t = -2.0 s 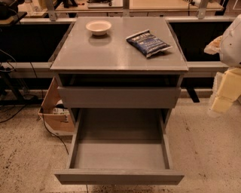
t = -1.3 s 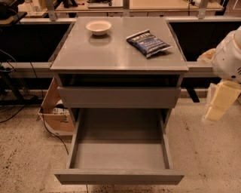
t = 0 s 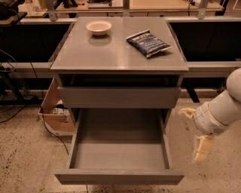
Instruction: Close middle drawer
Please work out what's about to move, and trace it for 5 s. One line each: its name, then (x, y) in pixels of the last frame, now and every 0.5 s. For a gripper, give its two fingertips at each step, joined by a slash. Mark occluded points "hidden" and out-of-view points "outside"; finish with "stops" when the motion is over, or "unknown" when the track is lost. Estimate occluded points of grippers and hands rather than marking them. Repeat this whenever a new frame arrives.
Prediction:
robot gripper: (180, 111)/(196, 162) (179, 122)/(196, 171) (172, 123)/(185, 169) (164, 124)/(173, 168) (156, 127)/(165, 168) (155, 136)/(165, 175) (155, 144)/(166, 184) (153, 143)/(163, 184) (152, 143)/(160, 184) (147, 142)/(153, 181) (140, 141)/(146, 173)

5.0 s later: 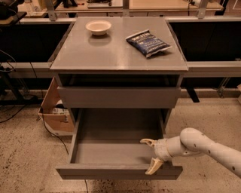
gray middle drawer: (119, 142) (120, 135) (120, 132) (119, 130) (120, 126) stops
robot gripper: (140, 141)/(146, 173) (136, 136)/(139, 160) (132, 131)/(136, 157) (130, 134)/(134, 153) (129, 136)/(130, 139) (132, 137)/(132, 140) (136, 142)/(137, 145) (142, 146)/(143, 149) (144, 147)/(145, 150) (144, 148)/(144, 150) (141, 148)/(141, 150)

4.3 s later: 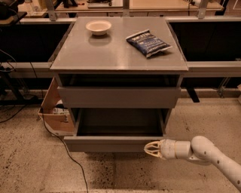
gray middle drawer: (120, 124) (120, 124) (120, 124) (120, 123) (120, 120) (120, 118) (120, 115) (120, 112) stops
robot gripper: (145, 148)/(145, 150) (142, 148)/(142, 150) (140, 148)/(139, 150) (137, 147)/(136, 149) (133, 142)/(133, 144) (129, 137)/(129, 139) (125, 132)/(124, 134) (121, 127)/(120, 129) (122, 127)/(121, 129) (129, 132)/(128, 134) (141, 142)/(140, 144)

